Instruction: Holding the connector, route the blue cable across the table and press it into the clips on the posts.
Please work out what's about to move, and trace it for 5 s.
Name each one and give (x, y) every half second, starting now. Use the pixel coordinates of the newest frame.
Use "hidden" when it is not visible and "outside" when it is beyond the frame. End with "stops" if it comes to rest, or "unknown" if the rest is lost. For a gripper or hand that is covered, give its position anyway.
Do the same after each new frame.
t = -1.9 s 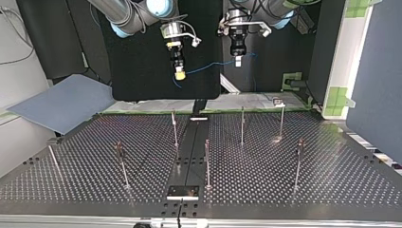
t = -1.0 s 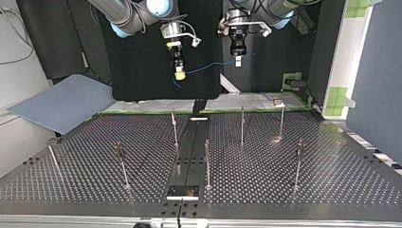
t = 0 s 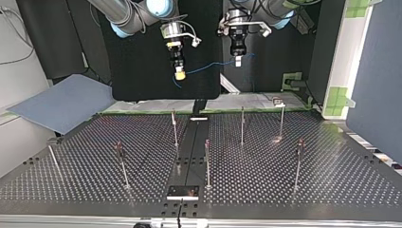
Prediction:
robot's right gripper: (181, 75) (181, 75) (181, 75) (181, 75) (181, 75) (181, 75) (181, 75) (181, 75) (181, 69) (181, 63) (183, 68)

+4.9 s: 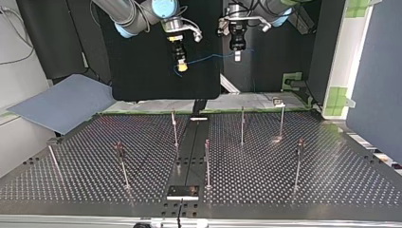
blue cable with connector: (223, 57) (230, 67) (240, 74) (247, 77) (253, 86) (259, 94) (265, 105) (272, 115) (278, 124) (280, 129) (282, 133)
robot's left gripper: (237, 59) (245, 72) (259, 81) (265, 84) (271, 85) (281, 100) (292, 110) (305, 129) (319, 140) (318, 144) (321, 150)
robot's right gripper: (182, 66) (189, 79) (199, 87) (207, 93) (217, 102) (225, 111) (231, 120) (236, 129) (242, 138) (246, 145) (246, 146)

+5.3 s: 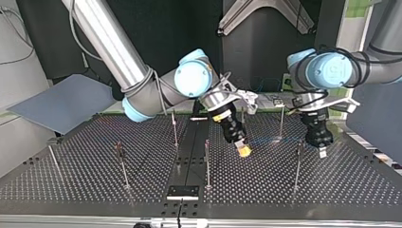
blue cable with connector: (283, 134) (283, 137) (282, 138) (282, 137) (281, 137) (281, 137) (280, 137) (280, 137) (279, 139) (279, 141) (279, 143)
robot's left gripper: (323, 156) (330, 162) (328, 167) (323, 156) (321, 132) (311, 126) (299, 125) (285, 139) (281, 148) (276, 161) (280, 161)
robot's right gripper: (244, 147) (236, 152) (236, 152) (235, 151) (237, 152) (235, 153) (234, 153) (233, 153) (232, 154) stops

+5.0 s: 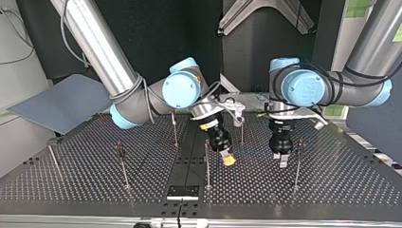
blue cable with connector: (279, 143) (278, 140) (277, 131) (276, 123) (274, 116) (272, 111) (271, 113) (270, 116) (269, 118) (268, 122) (267, 126)
robot's left gripper: (280, 161) (280, 155) (284, 142) (271, 128) (264, 107) (260, 104) (261, 112) (257, 114) (258, 119) (256, 128) (261, 134)
robot's right gripper: (229, 155) (230, 153) (228, 142) (222, 129) (216, 119) (216, 105) (213, 107) (210, 112) (205, 115) (203, 116) (199, 119)

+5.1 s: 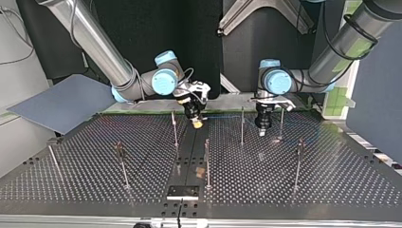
robot's left gripper: (262, 134) (266, 131) (264, 116) (258, 102) (248, 105) (234, 108) (226, 115) (228, 124) stops
robot's right gripper: (199, 120) (198, 123) (195, 124) (196, 124) (195, 124) (194, 124) (193, 125) (192, 125) (191, 126) stops

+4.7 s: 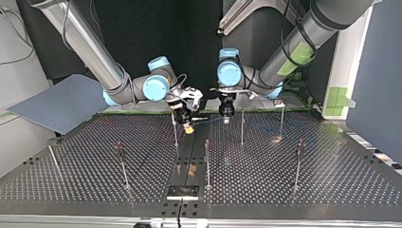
blue cable with connector: (264, 123) (263, 123) (259, 124) (256, 124) (253, 125) (251, 127) (249, 129) (246, 133) (245, 136) (244, 139) (244, 141)
robot's left gripper: (226, 122) (231, 123) (229, 126) (226, 128) (223, 131) (225, 143) (223, 146) (224, 155) (230, 165) (232, 171) (234, 168)
robot's right gripper: (191, 126) (187, 131) (180, 133) (174, 132) (171, 133) (164, 136) (165, 139) (156, 146) (154, 147) (154, 150) (152, 153)

